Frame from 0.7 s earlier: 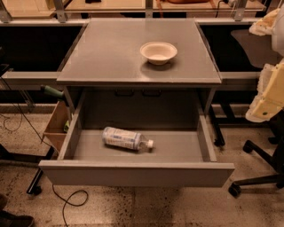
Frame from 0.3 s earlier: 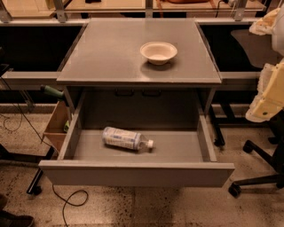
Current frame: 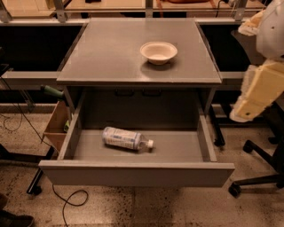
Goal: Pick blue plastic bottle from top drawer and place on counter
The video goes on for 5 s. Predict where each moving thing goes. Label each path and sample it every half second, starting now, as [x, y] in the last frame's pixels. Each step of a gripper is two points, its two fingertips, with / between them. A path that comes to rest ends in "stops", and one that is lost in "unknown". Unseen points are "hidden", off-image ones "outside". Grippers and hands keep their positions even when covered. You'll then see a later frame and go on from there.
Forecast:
robot gripper with yellow fingers: [237, 117]/[242, 30] [173, 126]/[184, 64] [120, 129]/[130, 86] [122, 128]/[132, 85] [125, 133]/[136, 92] [126, 141]/[137, 104] [123, 150]/[135, 118] [123, 154]/[134, 125] [120, 155]/[131, 128] [118, 153]/[127, 133] [120, 147]/[127, 133]

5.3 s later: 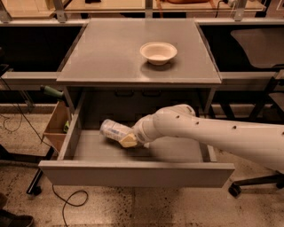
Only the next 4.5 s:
clear plastic bottle with blue and white label: [123, 134] [131, 116] [138, 95] [136, 77] [130, 70] [124, 66] [124, 67] [121, 65] [118, 64] [118, 63]
robot gripper with yellow fingers: [122, 144]/[128, 130] [130, 126]/[136, 111] [138, 104]/[142, 88] [138, 87]/[141, 70] [132, 79]/[135, 63] [126, 75]/[129, 59] [123, 75]/[128, 60] [120, 74]/[126, 59] [118, 72]/[123, 58] [116, 71]/[121, 56]

